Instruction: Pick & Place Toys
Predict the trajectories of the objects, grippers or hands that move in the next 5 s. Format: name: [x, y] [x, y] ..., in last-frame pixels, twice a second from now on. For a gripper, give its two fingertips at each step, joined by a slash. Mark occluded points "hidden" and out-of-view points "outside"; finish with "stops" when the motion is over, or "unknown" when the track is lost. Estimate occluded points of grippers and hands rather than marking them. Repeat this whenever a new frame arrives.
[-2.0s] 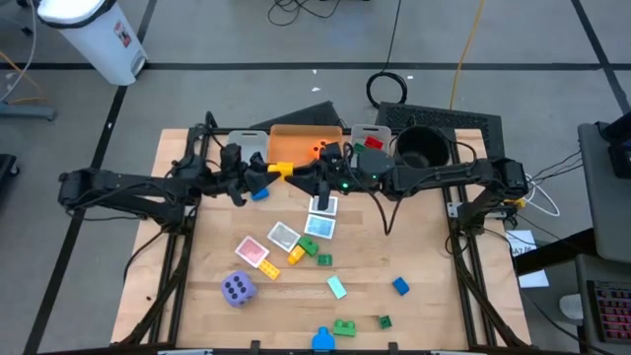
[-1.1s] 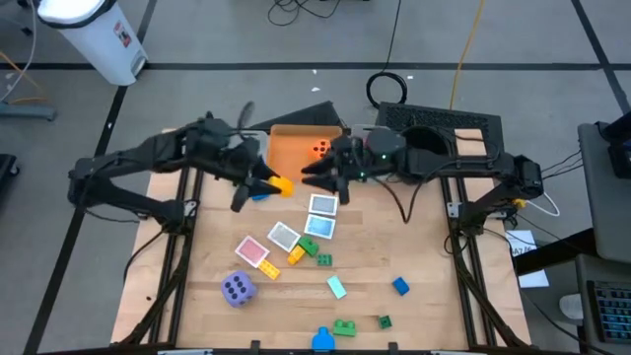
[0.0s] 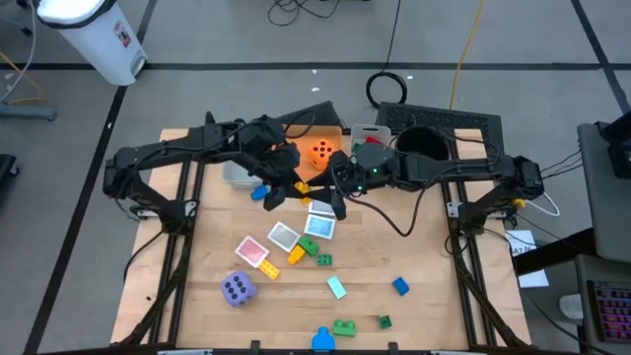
yellow toy block: [302, 192] [301, 189] [302, 187] [303, 185] [304, 182] [304, 181] [305, 178] [305, 178] [306, 172] [315, 160] [335, 137]
robot's left gripper: [305, 186]/[305, 194] [303, 183]/[303, 192] [307, 179]/[306, 188] [307, 178]/[306, 186] [308, 176]/[307, 185] [308, 176]/[307, 184] [309, 175]/[308, 184] [309, 174]/[308, 183] [311, 165]/[310, 180] [298, 145]/[298, 158] [298, 146]/[298, 160]
robot's right gripper: [307, 197]/[308, 188] [308, 201]/[309, 192] [307, 198]/[308, 189] [306, 202]/[307, 194] [306, 202]/[307, 190] [302, 191]/[303, 177] [303, 187]/[303, 181] [303, 186]/[303, 180] [302, 182]/[303, 176] [301, 174]/[302, 167] [315, 140]/[317, 134]

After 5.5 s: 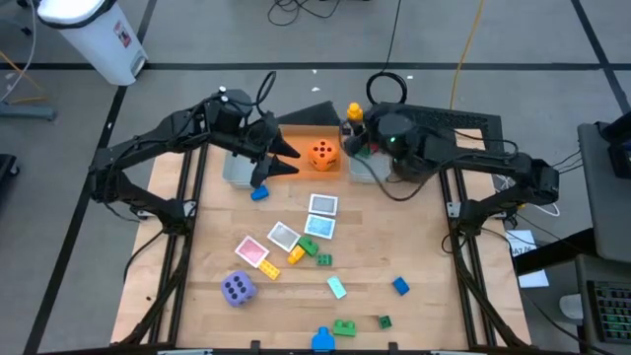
yellow toy block: [355, 114] [360, 122] [366, 130] [367, 134] [365, 137] [360, 148] stops
robot's left gripper: [300, 157]/[299, 171] [301, 161]/[300, 176] [301, 159]/[301, 174] [303, 158]/[303, 172] [303, 158]/[303, 172] [303, 158]/[303, 172] [299, 180]/[297, 195] [309, 224]/[306, 237] [310, 240]/[308, 252] [324, 215]/[322, 225] [324, 211]/[323, 222]
robot's right gripper: [350, 119]/[356, 114] [364, 136]/[371, 133] [361, 138]/[367, 137] [364, 142]/[370, 140] [361, 143]/[369, 140] [360, 135]/[368, 132] [355, 127]/[361, 125] [334, 177]/[336, 175] [333, 212]/[335, 208] stops

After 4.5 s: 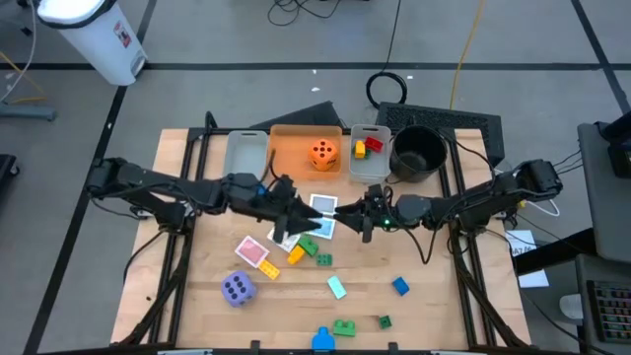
robot's left gripper: [324, 215]/[322, 225] [324, 211]/[323, 222] [324, 216]/[319, 226] [324, 212]/[318, 220] [319, 220]/[312, 228] [295, 219]/[295, 230] [286, 216]/[290, 227] stops
robot's right gripper: [333, 215]/[334, 210] [333, 215]/[334, 210] [333, 215]/[334, 210] [333, 214]/[334, 209] [345, 200]/[341, 193] [356, 240]/[357, 229] [394, 271]/[399, 262] [395, 293]/[399, 288] [395, 290]/[398, 286] [394, 291]/[400, 283] [396, 287]/[405, 278]

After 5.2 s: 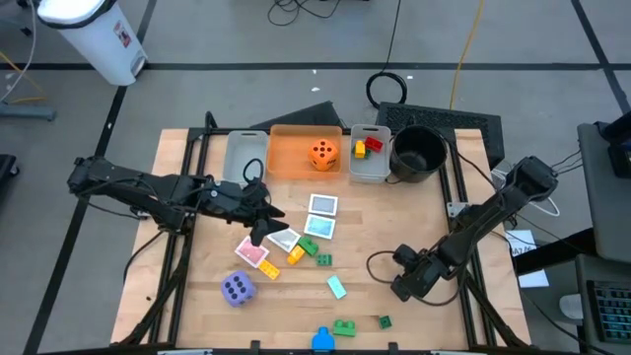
small blue block: hidden hidden hidden hidden [366, 239] [361, 174] [360, 153] [359, 142] [359, 132] hidden hidden
robot's left gripper: [286, 216]/[290, 227] [286, 214]/[290, 225] [286, 214]/[290, 225] [286, 214]/[290, 225] [286, 213]/[290, 224] [287, 208]/[292, 219] [289, 200]/[291, 212] [288, 195]/[286, 206] [290, 176]/[290, 186] [289, 170]/[290, 179] [289, 169]/[289, 179]
robot's right gripper: [395, 287]/[403, 278] [398, 282]/[407, 273] [403, 277]/[409, 271] [391, 269]/[397, 264] [361, 235]/[364, 232] [354, 171]/[358, 167] [350, 124]/[355, 119] [358, 134]/[363, 129] [363, 135]/[366, 129] [365, 150]/[367, 144] [358, 161]/[359, 154]

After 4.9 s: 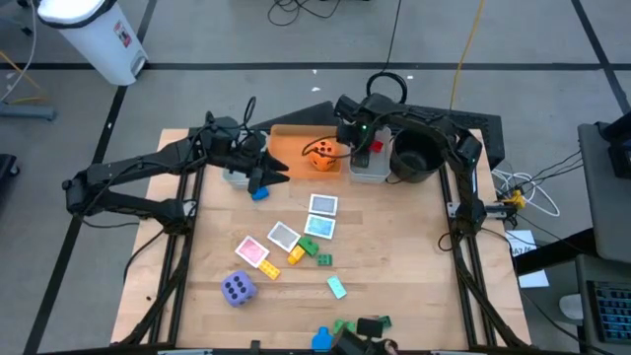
robot's left gripper: [289, 169]/[289, 179] [289, 170]/[289, 179] [289, 170]/[289, 179] [289, 170]/[289, 179] [289, 170]/[289, 179] [291, 167]/[291, 176] [273, 185]/[266, 194] [240, 196]/[237, 207] [266, 213]/[268, 224] [301, 252]/[304, 263] [305, 257]/[308, 267]
robot's right gripper: [359, 158]/[360, 152] [360, 171]/[361, 164] [359, 173]/[360, 167] [356, 172]/[357, 165] [355, 170]/[356, 159] [351, 139]/[355, 126] [338, 122]/[346, 116] [317, 198]/[321, 192] [336, 257]/[338, 247] [378, 300]/[375, 285] [384, 322]/[377, 307]

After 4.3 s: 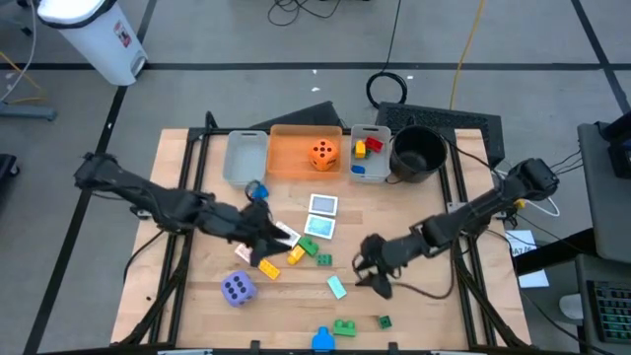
dark green block: [385, 321] hidden hidden hidden hidden hidden hidden hidden hidden hidden [329, 213]
robot's left gripper: [292, 239]/[294, 250] [304, 255]/[307, 265] [302, 263]/[304, 274] [296, 274]/[297, 286] [294, 276]/[295, 288] [294, 275]/[295, 288] [296, 272]/[296, 285] [297, 270]/[297, 283] [299, 266]/[299, 278] [301, 263]/[301, 274] [320, 237]/[318, 244]
robot's right gripper: [356, 285]/[356, 272] [385, 311]/[380, 295] [385, 329]/[378, 314] [384, 336]/[378, 320] [382, 334]/[374, 311] [384, 332]/[376, 310] [388, 330]/[381, 309] [385, 323]/[379, 303] [382, 316]/[378, 305] [363, 293]/[362, 284] [332, 229]/[335, 219]

